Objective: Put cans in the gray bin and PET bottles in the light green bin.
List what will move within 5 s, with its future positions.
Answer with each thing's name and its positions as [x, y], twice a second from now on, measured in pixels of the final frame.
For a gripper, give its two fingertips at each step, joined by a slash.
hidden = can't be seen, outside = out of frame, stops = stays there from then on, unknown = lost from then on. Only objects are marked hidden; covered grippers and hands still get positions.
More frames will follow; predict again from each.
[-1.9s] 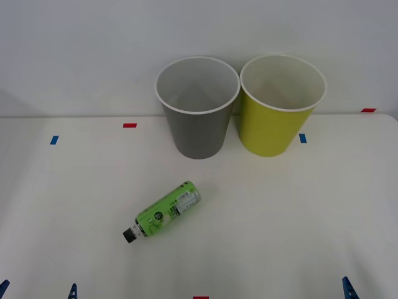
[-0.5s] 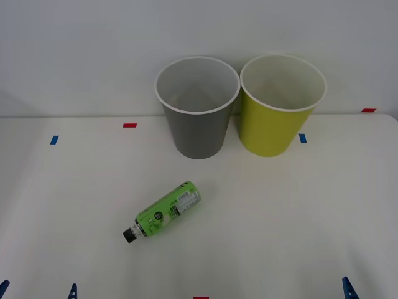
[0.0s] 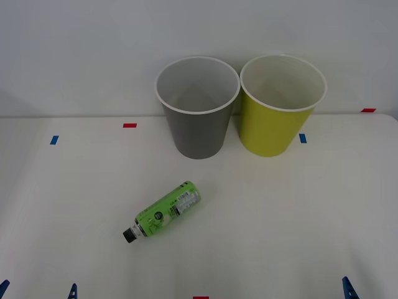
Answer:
robot's left gripper: [72, 287]/[9, 283] [72, 296]/[12, 289] [70, 291]/[13, 281] [83, 265]/[34, 247] [106, 243]/[65, 220] [121, 227]/[84, 202] [131, 215]/[97, 188] [141, 205]/[108, 178] [149, 208]/[117, 181] [161, 201]/[130, 173] [174, 201]/[143, 172]

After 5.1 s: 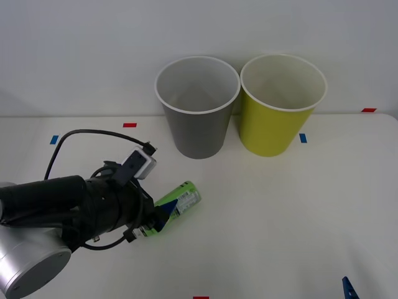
green-labelled PET bottle with black cap: [164, 211] [164, 211] [164, 211] [164, 211] [164, 211] [164, 211] [164, 211] [164, 211] [163, 210] [160, 204] [154, 195]
robot's left gripper: [175, 201]/[144, 172] [188, 203]/[160, 172] [191, 205]/[168, 173] [196, 206]/[173, 175] [195, 214]/[173, 183] [192, 214]/[171, 184] [197, 215]/[175, 185] [194, 208]/[180, 190] [188, 201]/[185, 196] [186, 188]/[183, 184] [180, 178]/[176, 173]

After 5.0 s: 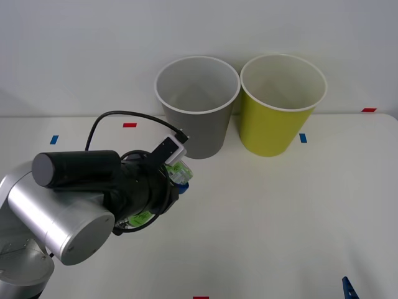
green-labelled PET bottle with black cap: [154, 195] [141, 161] [132, 126] [134, 85] [153, 48] [194, 29] [234, 10] [270, 0] [295, 0] [309, 0] [318, 4]
robot's left gripper: [180, 178]/[176, 173] [166, 141]/[161, 135] [149, 103]/[143, 98] [156, 58]/[149, 53] [169, 5]/[161, 0] outside outside outside outside outside outside

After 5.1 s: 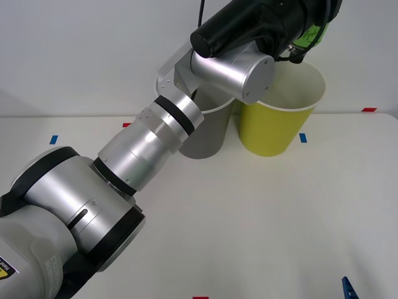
green-labelled PET bottle with black cap: [320, 6] [324, 15] [326, 22] [325, 22] [297, 88] [284, 118] [280, 118] stops
robot's left gripper: outside outside outside outside outside outside outside [270, 4]/outside [216, 14]/outside [158, 45]/[104, 24] [100, 87]/[45, 73]

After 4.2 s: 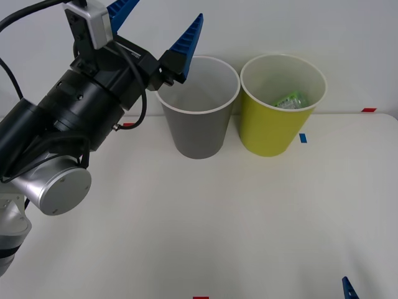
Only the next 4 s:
robot's left gripper: [195, 20]/outside [134, 61]/[79, 42] [84, 106]/[29, 95] [48, 159]/outside [34, 214]/outside [32, 264]/outside outside [24, 298]/outside [24, 298]/outside

